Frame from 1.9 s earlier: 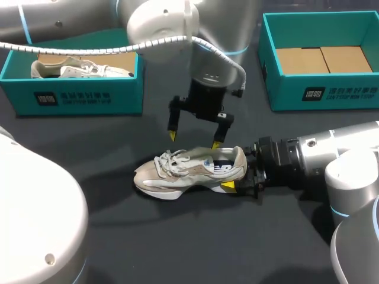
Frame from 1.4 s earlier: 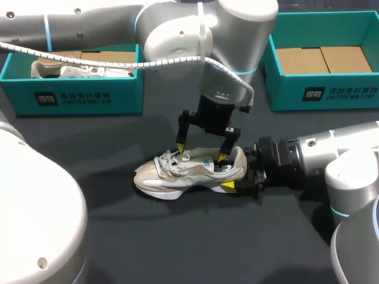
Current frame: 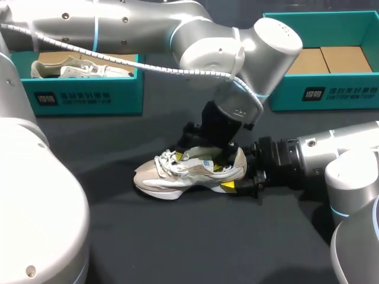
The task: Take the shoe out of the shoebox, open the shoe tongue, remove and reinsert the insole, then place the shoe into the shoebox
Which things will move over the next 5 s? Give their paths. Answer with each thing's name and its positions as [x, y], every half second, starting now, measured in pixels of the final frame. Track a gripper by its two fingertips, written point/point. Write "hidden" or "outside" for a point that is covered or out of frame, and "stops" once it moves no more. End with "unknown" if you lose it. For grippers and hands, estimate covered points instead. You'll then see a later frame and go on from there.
robot's left gripper: [180, 160]/[209, 168] [174, 160]/[200, 169] [176, 159]/[195, 164] [179, 157]/[190, 159] [174, 154]/[175, 154] [154, 158]/[155, 158] [146, 167]/[148, 167] [136, 169]/[144, 169] [121, 168]/[135, 169] [123, 157]/[138, 158] [135, 146]/[151, 147]

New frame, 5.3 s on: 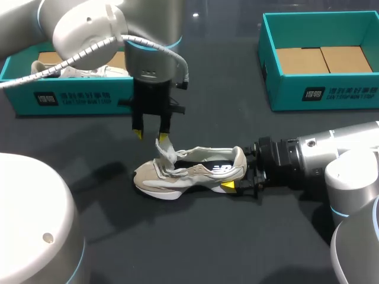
robot's left gripper: [143, 136]/[159, 138] [160, 124]/[176, 127] [186, 114]/[198, 119] [200, 123]/[204, 131] [203, 134]/[203, 134] [214, 161]/[214, 161] [218, 158]/[218, 158] [213, 162]/[213, 162] [210, 175]/[210, 175] [200, 183]/[200, 183] [202, 176]/[201, 186]

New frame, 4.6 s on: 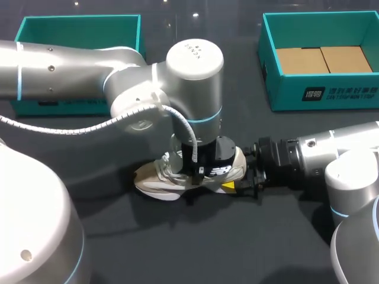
blue and black insole: [194, 172] [194, 172] [194, 172] [194, 170] [193, 169] [192, 166] [193, 162] [199, 158] [202, 157] [204, 160] [204, 160]
robot's left gripper: [198, 183]/[198, 184] [203, 174]/[202, 185] [202, 173]/[203, 182] [201, 171]/[202, 173] [197, 169]/[197, 170] [192, 166]/[192, 166] [198, 160]/[198, 161] [208, 149]/[208, 150] [218, 146]/[217, 157] [216, 144]/[218, 169] [214, 140]/[219, 171]

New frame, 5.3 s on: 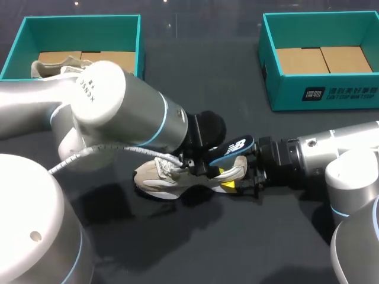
blue and black insole: [204, 160] [204, 160] [204, 160] [205, 159] [206, 157] [207, 155] [217, 149] [228, 142] [236, 136] [234, 129] [231, 109]
robot's left gripper: [212, 139]/[220, 170] [215, 145]/[223, 167] [221, 149]/[228, 163] [219, 150]/[224, 162] [223, 148]/[226, 157] [228, 147]/[229, 149] [238, 141]/[239, 143] [257, 138]/[257, 139] [256, 133]/[256, 134] [263, 122]/[263, 124] [244, 107]/[244, 109]

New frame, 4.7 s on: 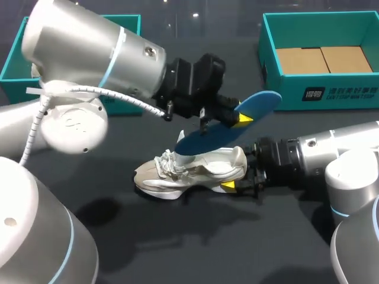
blue and black insole: [227, 125] [233, 98] [222, 101] [211, 104] [201, 109] [193, 108] [191, 106] stops
robot's left gripper: [251, 120]/[251, 122] [250, 91]/[250, 93] [240, 89]/[240, 92] [226, 93]/[226, 95] [210, 88]/[210, 89] [202, 91]/[202, 92] [199, 84]/[198, 85] stops
robot's right gripper: [222, 186]/[221, 162] [222, 186]/[221, 162] [222, 186]/[221, 162] [222, 186]/[221, 162] [222, 186]/[221, 162] [222, 186]/[221, 163] [222, 186]/[221, 163] [223, 187]/[223, 161] [232, 189]/[232, 163] [241, 174]/[243, 151] [235, 172]/[240, 149]

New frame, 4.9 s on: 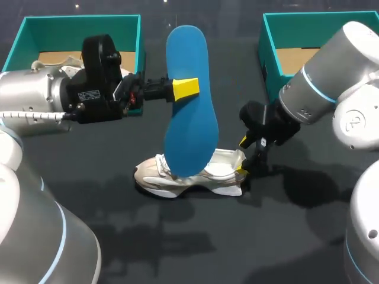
beige and white sneaker: [192, 173] [192, 173] [192, 173] [192, 173] [192, 173] [192, 171] [192, 168] [191, 162] [198, 155] [211, 152] [212, 156]
robot's right gripper: [238, 173]/[242, 150] [227, 167]/[234, 145] [225, 169]/[231, 145] [220, 163]/[224, 138] [215, 159]/[218, 137] [204, 163]/[209, 145] [207, 158]/[207, 155] [206, 157]/[206, 156] [217, 152]/[218, 151] [224, 155]/[225, 155] [228, 162]/[229, 163]

